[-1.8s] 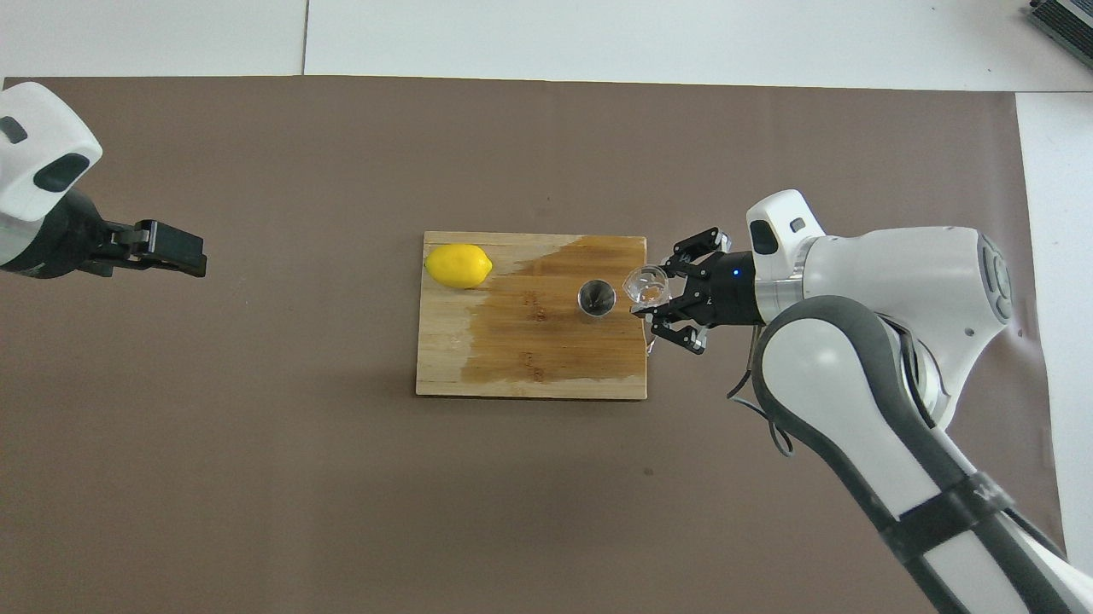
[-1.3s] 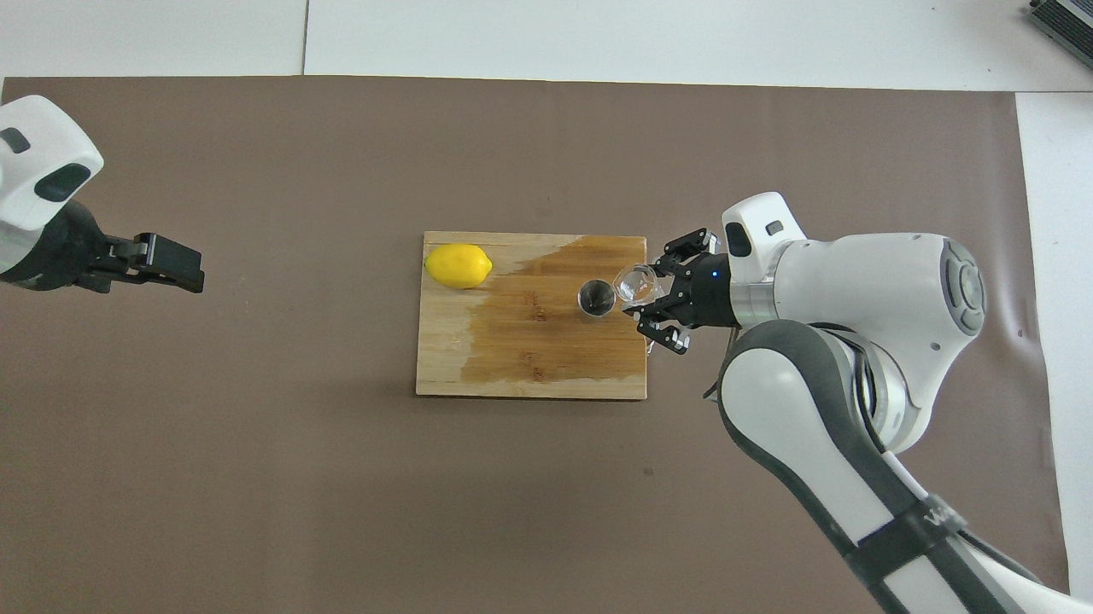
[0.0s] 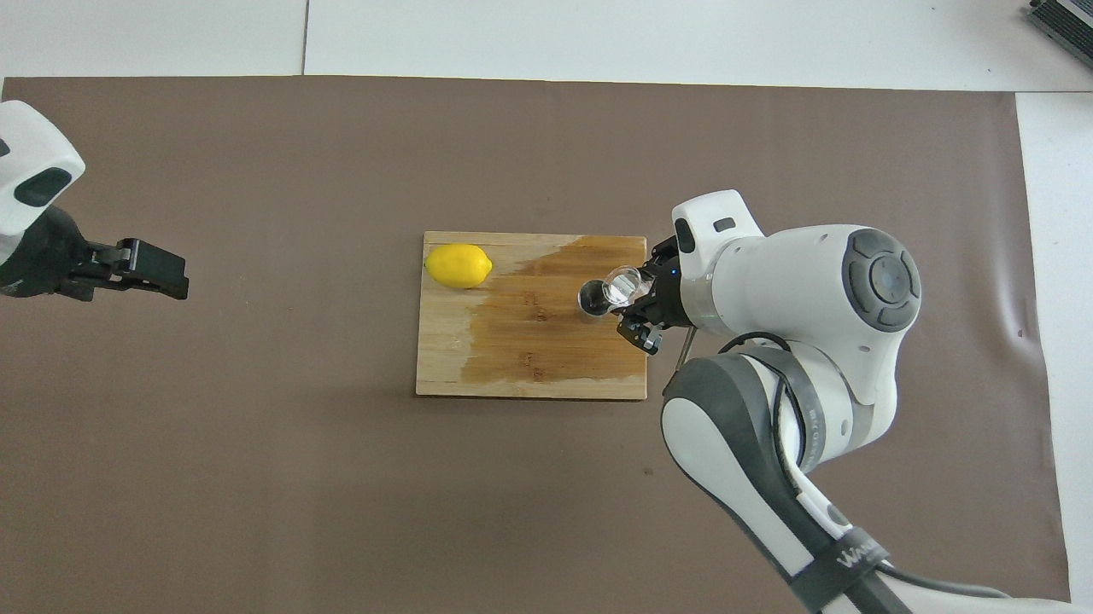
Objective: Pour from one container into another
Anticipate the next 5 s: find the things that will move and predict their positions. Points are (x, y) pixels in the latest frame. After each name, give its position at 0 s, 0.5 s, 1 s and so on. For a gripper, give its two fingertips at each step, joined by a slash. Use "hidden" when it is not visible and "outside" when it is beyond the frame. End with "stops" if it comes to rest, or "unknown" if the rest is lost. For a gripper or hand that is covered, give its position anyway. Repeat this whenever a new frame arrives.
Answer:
left gripper: (186, 276)/(186, 293) (176, 245)/(176, 262) (168, 272)/(168, 289) (169, 294)/(168, 313) stops

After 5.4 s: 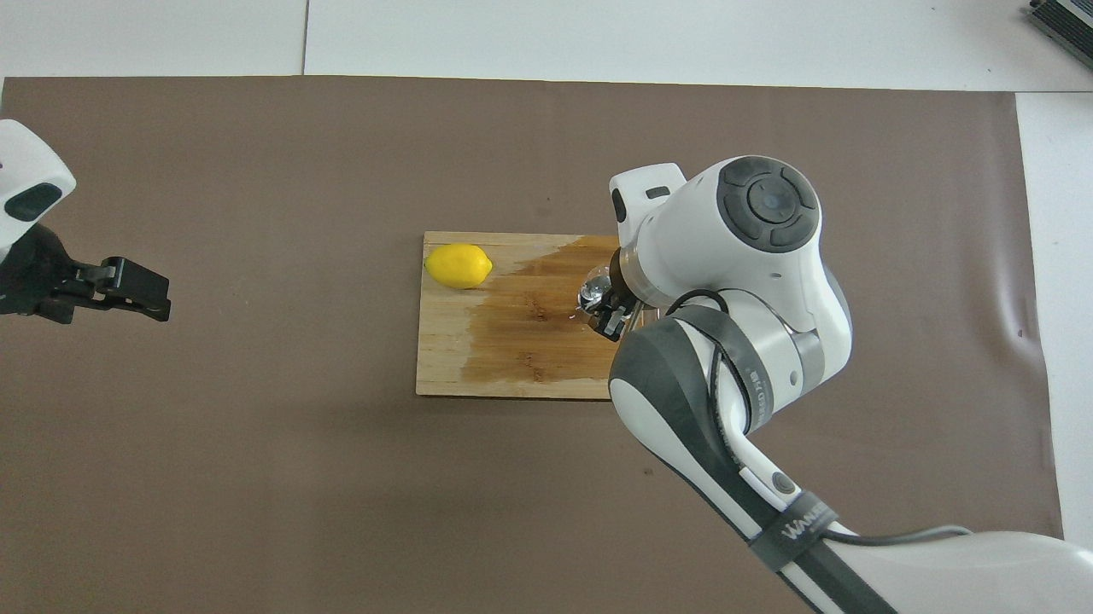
small clear stemmed glass: (598, 292) (671, 232) (825, 222) (851, 264) (862, 283) (865, 281) (859, 290) (854, 294) stops
right gripper: (608, 278)/(587, 310) (681, 220)/(658, 260) (827, 207)/(808, 248) (849, 245)/(840, 283) (856, 262)/(853, 300) (857, 261)/(854, 298) (851, 269)/(848, 307) (847, 273)/(844, 311) (849, 266)/(847, 312) (862, 242)/(855, 307) (911, 179)/(887, 239)

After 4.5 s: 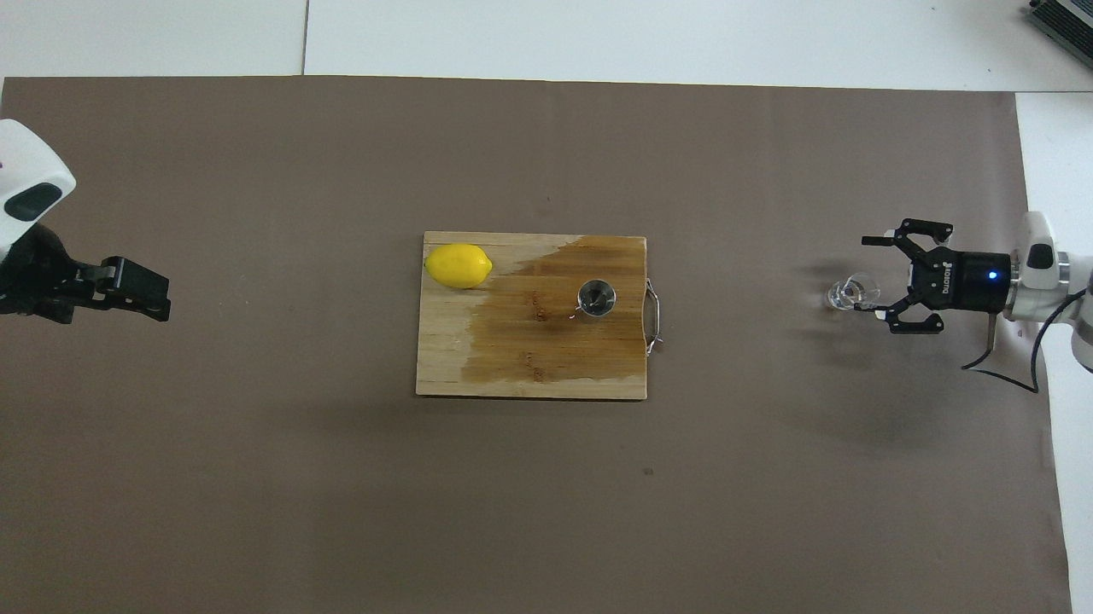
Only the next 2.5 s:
right gripper: (862, 241)/(856, 307) (914, 176)/(889, 235) (896, 174)/(880, 190) (930, 178)/(920, 200) (1016, 242)/(1003, 268) (1039, 267)/(1024, 294)

